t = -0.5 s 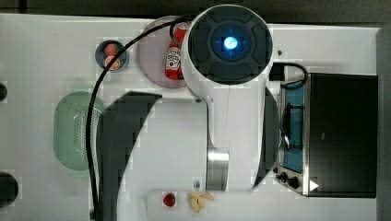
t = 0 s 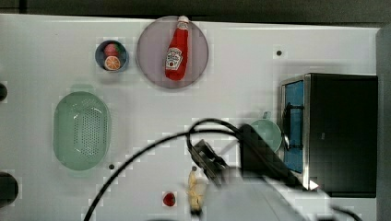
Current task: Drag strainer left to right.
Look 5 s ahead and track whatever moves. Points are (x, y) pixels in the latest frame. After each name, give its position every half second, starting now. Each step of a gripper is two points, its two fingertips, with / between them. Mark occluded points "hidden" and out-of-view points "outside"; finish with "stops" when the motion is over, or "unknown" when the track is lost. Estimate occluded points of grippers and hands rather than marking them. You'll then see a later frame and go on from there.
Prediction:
green oval strainer: (82, 131) (82, 131) (82, 131) (82, 131) (85, 132) (96, 133) (109, 132) (150, 133) (183, 133) (198, 132) (211, 131)
gripper: (240, 196)/(207, 157) (189, 152)/(158, 113) (100, 159)/(85, 130) (75, 157)/(68, 129) (94, 144)/(94, 119) (113, 144)/(113, 120) (128, 144)/(129, 118) (161, 144)/(163, 120) (197, 143)/(199, 119) (216, 140)/(219, 116) (227, 142)/(228, 118)

